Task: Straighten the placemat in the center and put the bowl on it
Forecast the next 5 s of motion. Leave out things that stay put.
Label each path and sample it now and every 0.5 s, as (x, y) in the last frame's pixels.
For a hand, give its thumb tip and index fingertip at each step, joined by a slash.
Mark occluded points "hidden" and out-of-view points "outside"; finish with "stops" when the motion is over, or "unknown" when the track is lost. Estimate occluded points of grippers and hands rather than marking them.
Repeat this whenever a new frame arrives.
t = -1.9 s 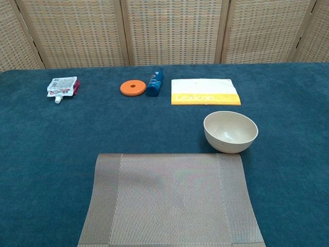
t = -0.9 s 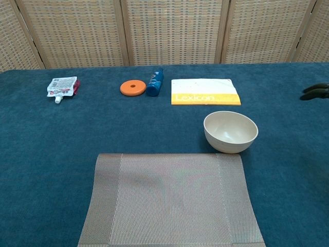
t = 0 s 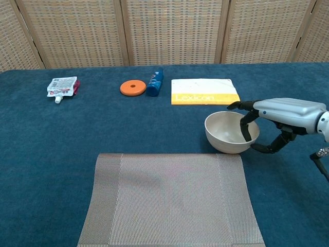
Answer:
beige bowl: (232, 132) (248, 93) (319, 85) (325, 102) (327, 109) stops
gray-brown woven placemat: (170, 205) (170, 205) (170, 205) (170, 205) (170, 205) (170, 205) (170, 205) (173, 204) (176, 203) (179, 202) (179, 202)
left robot hand: outside outside outside outside (0, 167)/(27, 118) (31, 228)/(77, 192) (70, 246)/(113, 235) (91, 246)/(127, 246) (99, 246)/(129, 246) (105, 246)/(126, 246) (105, 246)/(115, 246)
right robot hand: (252, 146)/(249, 140) (263, 101)/(262, 92) (328, 94)/(328, 84) outside outside outside outside outside outside outside outside

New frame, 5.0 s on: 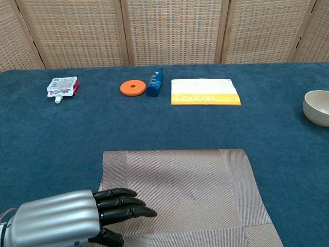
gray-brown woven placemat: (179, 202) (181, 200) (177, 192) (165, 168) (152, 158) (148, 160) (148, 158) (148, 158) (148, 158) (147, 158) (152, 164)
left robot hand: (105, 246)/(115, 246) (104, 246)/(113, 246) (120, 149)/(125, 147) (100, 87)/(104, 83) (61, 78)/(57, 50) outside outside outside outside outside outside
right robot hand: outside outside outside outside outside outside (310, 180)/(254, 135) (270, 199)/(213, 158) (251, 196)/(198, 157) (229, 186)/(192, 160) (228, 183)/(215, 179)

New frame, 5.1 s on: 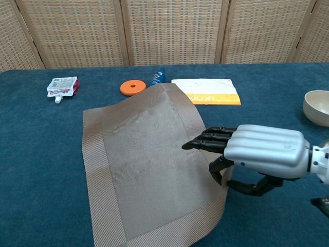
gray-brown woven placemat: (154, 166) (188, 158) (210, 132) (221, 127) (218, 135) (218, 135) (218, 135) (218, 135) (220, 135) (222, 135) (220, 138)
white and yellow Lexicon booklet: (205, 92) (205, 92) (205, 89) (206, 85) stops
left robot hand: outside outside outside outside outside (71, 148)/(101, 110) (93, 152)/(122, 118) (115, 156)/(143, 127) (128, 150)/(150, 130) (135, 139)/(146, 131) (134, 134)/(139, 133)
right robot hand: (228, 183)/(222, 184) (259, 132)/(256, 136) (253, 79)/(248, 81) (273, 71)/(252, 61) (312, 73)/(254, 41) outside outside outside outside outside outside

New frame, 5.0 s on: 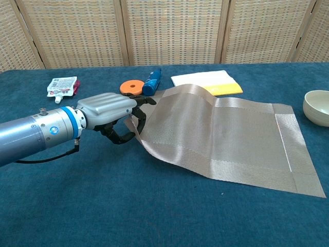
beige bowl: (327, 109) (327, 109) (327, 109) (327, 109) (327, 109) (327, 109) (327, 109) (327, 109) (325, 106) (302, 99) (230, 102)
gray-brown woven placemat: (220, 138) (202, 155) (166, 174) (154, 180) (144, 184) (139, 186) stops
left robot hand: (134, 134)/(139, 133) (107, 161)/(114, 158) (61, 189)/(66, 190) (45, 199)/(50, 201) (24, 194)/(48, 179) (0, 178)/(63, 129) outside outside outside outside outside
right robot hand: outside outside outside outside outside outside outside outside (326, 122)/(322, 110) (301, 117)/(304, 103) (238, 125)/(237, 109)

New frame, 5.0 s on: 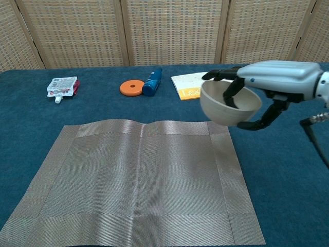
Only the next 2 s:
beige bowl: (230, 102) (171, 147) (159, 157) (162, 157) (162, 157)
right robot hand: (238, 125)/(237, 109) (182, 169)/(180, 156) (173, 180)/(169, 169) (219, 157)/(160, 110) (328, 93)/(326, 42)

